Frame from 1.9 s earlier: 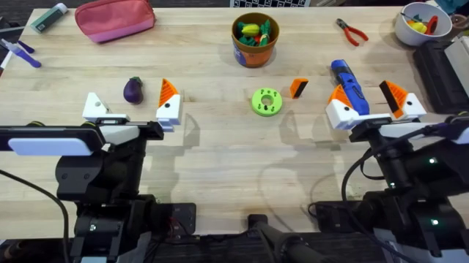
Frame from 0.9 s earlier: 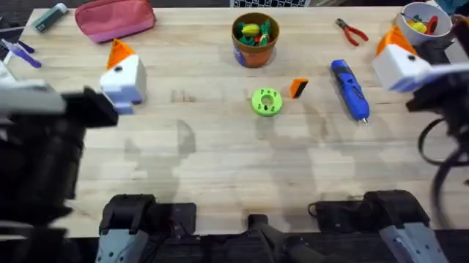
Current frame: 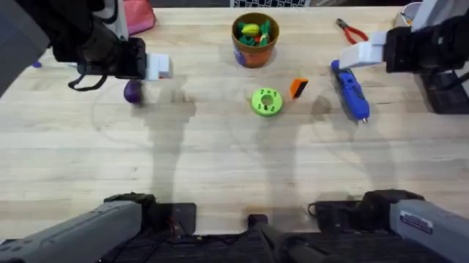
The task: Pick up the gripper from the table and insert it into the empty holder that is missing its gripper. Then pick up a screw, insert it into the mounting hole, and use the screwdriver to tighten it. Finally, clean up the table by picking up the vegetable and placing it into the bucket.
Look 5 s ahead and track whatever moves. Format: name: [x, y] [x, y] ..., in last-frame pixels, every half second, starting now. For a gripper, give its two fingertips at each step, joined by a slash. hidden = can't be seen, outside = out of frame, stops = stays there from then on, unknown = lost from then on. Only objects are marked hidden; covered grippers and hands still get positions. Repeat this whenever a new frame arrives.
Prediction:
left gripper: [103, 73]/[167, 75] [67, 64]/[137, 68] [87, 80]/[149, 83] [107, 88]/[149, 92] [119, 83]/[139, 90] [110, 64]/[130, 72] [92, 49]/[124, 54] [73, 64]/[137, 65] [59, 75]/[144, 75] [49, 81]/[143, 83] [81, 81]/[167, 92]

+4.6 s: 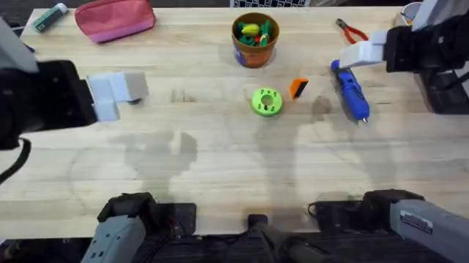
left gripper: [48, 82]/[142, 85] [89, 81]/[173, 94] [130, 79]/[204, 102] [162, 88]/[224, 124] [188, 103]/[237, 154] [200, 111]/[243, 168] stops
right gripper: [343, 62]/[396, 64] [343, 62]/[396, 64] [343, 62]/[396, 64] [343, 62]/[396, 64] [343, 62]/[396, 64] [343, 62]/[396, 64] [343, 62]/[396, 64] [343, 62]/[396, 64] [343, 62]/[396, 64] [343, 63]/[395, 64] [331, 68]/[381, 68]

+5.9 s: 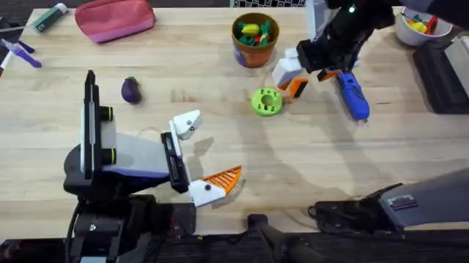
orange gripper finger with black pad: [298, 88] [298, 88] [298, 88] [298, 88] [298, 88] [298, 88] [298, 88] [301, 70] [305, 47] [280, 56] [258, 66]
right gripper: [282, 90]/[320, 80] [281, 91]/[318, 81] [281, 92]/[317, 82] [284, 92]/[318, 83] [286, 91]/[314, 86] [290, 90]/[312, 87] [297, 89]/[306, 88] [302, 71]/[307, 72] [306, 48]/[311, 51] [284, 58]/[287, 62] [265, 68]/[267, 75]

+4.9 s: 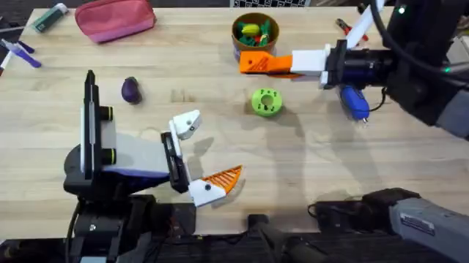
orange gripper finger with black pad: [259, 63] [251, 81] [243, 99] [224, 121] [218, 131] [218, 131] [217, 129] [215, 128] [213, 126] [211, 125] [208, 123]
right gripper: [267, 65]/[268, 72] [259, 80]/[261, 87] [251, 96]/[254, 103] [234, 118]/[237, 125] [227, 127]/[231, 134] [228, 128]/[232, 134] [226, 126]/[230, 133] [224, 124]/[228, 132] [222, 123]/[226, 131] [219, 122]/[224, 130] [216, 120]/[221, 129]

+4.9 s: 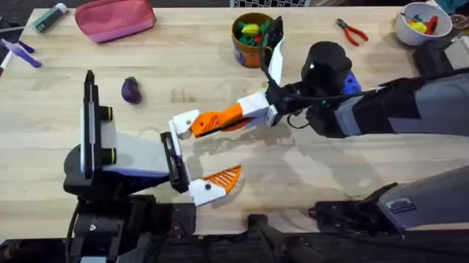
orange gripper finger with black pad: [209, 123] [203, 123] [198, 123] stops
left gripper: [199, 110]/[241, 164] [199, 110]/[241, 164] [198, 110]/[241, 164] [198, 110]/[241, 163] [198, 110]/[241, 163] [198, 110]/[241, 162] [203, 112]/[241, 163] [224, 121]/[241, 163] stops
right gripper: [218, 121]/[222, 129] [211, 120]/[216, 129] [205, 120]/[210, 128] [204, 119]/[209, 128] [204, 119]/[208, 128] [203, 117]/[208, 128] [204, 106]/[216, 125] [236, 84]/[252, 105] [264, 77]/[297, 91] [252, 93]/[289, 102] [251, 99]/[286, 106]

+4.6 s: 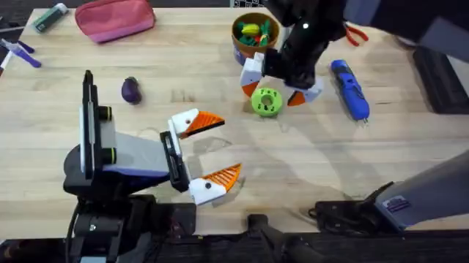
right gripper: [250, 96]/[288, 104] [251, 100]/[286, 106] [252, 103]/[284, 107] [254, 105]/[279, 109] [256, 105]/[276, 109] [262, 107]/[270, 109] [264, 107]/[268, 108] stops

